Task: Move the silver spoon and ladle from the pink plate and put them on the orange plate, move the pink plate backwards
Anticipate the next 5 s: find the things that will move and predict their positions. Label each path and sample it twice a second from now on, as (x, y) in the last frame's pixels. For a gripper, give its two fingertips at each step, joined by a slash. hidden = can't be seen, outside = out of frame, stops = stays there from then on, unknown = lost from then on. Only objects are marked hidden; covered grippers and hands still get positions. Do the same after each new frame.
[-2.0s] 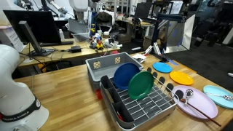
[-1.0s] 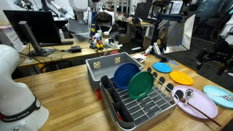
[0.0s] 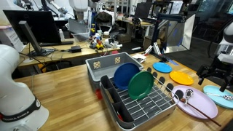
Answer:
gripper: (220, 90)/(200, 84) (216, 102)/(197, 98) (206, 105)/(187, 100) (200, 105)/(182, 101) (199, 106)/(182, 101) (200, 108)/(182, 103) (200, 110)/(182, 105) (198, 110)/(181, 104) (197, 110)/(180, 104) (191, 109)/(181, 105) (187, 108)/(184, 107)

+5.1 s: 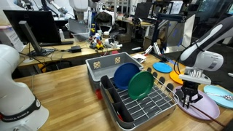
silver spoon: (187, 99) (183, 90) (179, 78) (177, 54) (179, 57) (178, 63) (179, 70) (180, 76) (178, 77) stops
gripper: (187, 108)/(184, 107) (184, 102)/(181, 101) (177, 84)/(175, 82) (174, 54)/(172, 52) (175, 58)/(173, 56) (175, 66)/(173, 64) (175, 73)/(174, 71) (179, 80)/(177, 79) (176, 81)/(174, 79) (175, 81)/(171, 78) (175, 81)/(170, 78)

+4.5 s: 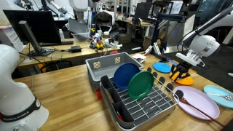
gripper: (175, 81)/(171, 78) (175, 81)/(170, 78) (178, 83)/(171, 78) (194, 89)/(179, 83) (207, 97)/(190, 95) (211, 103)/(197, 105) (212, 104)/(202, 110) (211, 104)/(201, 109) (207, 104)/(197, 109) (205, 105)/(197, 110) (202, 109)/(199, 111)

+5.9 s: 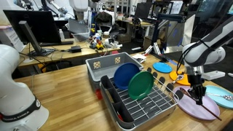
brown wooden ladle: (200, 103) (198, 89) (201, 78) (195, 76) (191, 76) (190, 79) (190, 81) (190, 81) stops
gripper: (200, 104)/(199, 105) (198, 90)/(197, 90) (201, 79)/(200, 79) (196, 79)/(195, 79) (191, 78)/(189, 78) (191, 84)/(190, 83) (191, 85)/(189, 84) (191, 86)/(189, 86) (190, 85)/(188, 85) stops

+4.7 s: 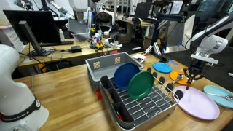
brown wooden ladle: (189, 80) (188, 81) (185, 82) stops
gripper: (190, 84)/(188, 84) (188, 85)/(186, 85) (188, 85)/(184, 83) (194, 84)/(182, 79) (206, 86)/(190, 80) (221, 99)/(201, 94) (232, 109)/(211, 107) (231, 114)/(211, 112) (229, 117)/(208, 111) (229, 116)/(208, 109) (228, 114)/(208, 106)

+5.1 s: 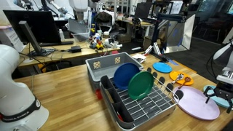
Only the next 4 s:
pink plate: (197, 103) (197, 103) (197, 104) (197, 104) (197, 102) (200, 102) (199, 97) (193, 84) (187, 72)
gripper: (227, 113)/(207, 104) (228, 120)/(214, 114) (224, 119)/(217, 116) (220, 116)/(219, 115) (224, 112)/(223, 112) (229, 108)/(227, 107) (231, 103)/(229, 102) (231, 93)/(230, 92) (216, 78)/(215, 78)

